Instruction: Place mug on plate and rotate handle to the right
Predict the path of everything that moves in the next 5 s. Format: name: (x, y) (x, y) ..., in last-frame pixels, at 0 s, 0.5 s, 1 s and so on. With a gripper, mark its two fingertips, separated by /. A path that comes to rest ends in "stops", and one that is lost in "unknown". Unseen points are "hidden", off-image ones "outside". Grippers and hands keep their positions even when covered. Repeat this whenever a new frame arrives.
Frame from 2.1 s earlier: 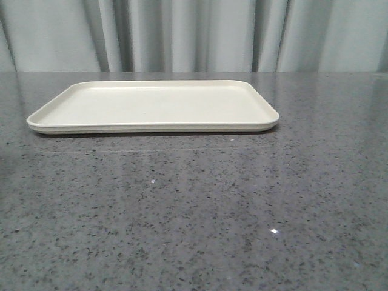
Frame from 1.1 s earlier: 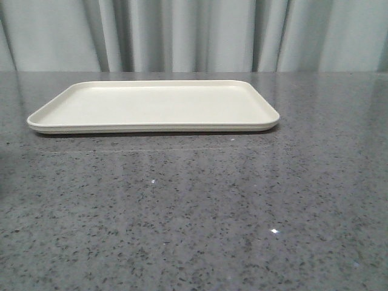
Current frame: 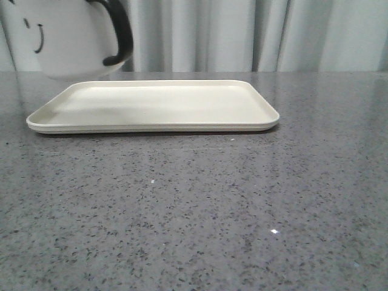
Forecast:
white smiley mug with black handle: (72, 33) (125, 56) (142, 75) (146, 80) (144, 82) stops
left gripper: (24, 11)/(32, 8) (87, 39)/(95, 37) (108, 60)/(116, 58) (112, 65)/(120, 63) (110, 67)/(118, 65) (96, 72)/(135, 65) (65, 10)/(112, 7) outside outside outside outside

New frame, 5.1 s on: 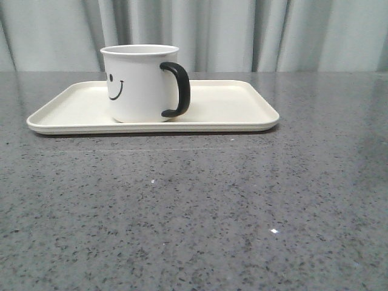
white smiley mug with black handle: (144, 84) (144, 84) (144, 84) (144, 75) (143, 60) (147, 53) (156, 57) (157, 65) (158, 73) (158, 79) (156, 82)
right gripper: outside outside (146, 49)/(190, 55) (150, 44)/(184, 50) (158, 37)/(175, 41) (161, 35)/(169, 36) (161, 41)/(168, 40) (161, 49)/(168, 48) (161, 57)/(169, 56) (161, 65)/(169, 63) (157, 68)/(172, 65)

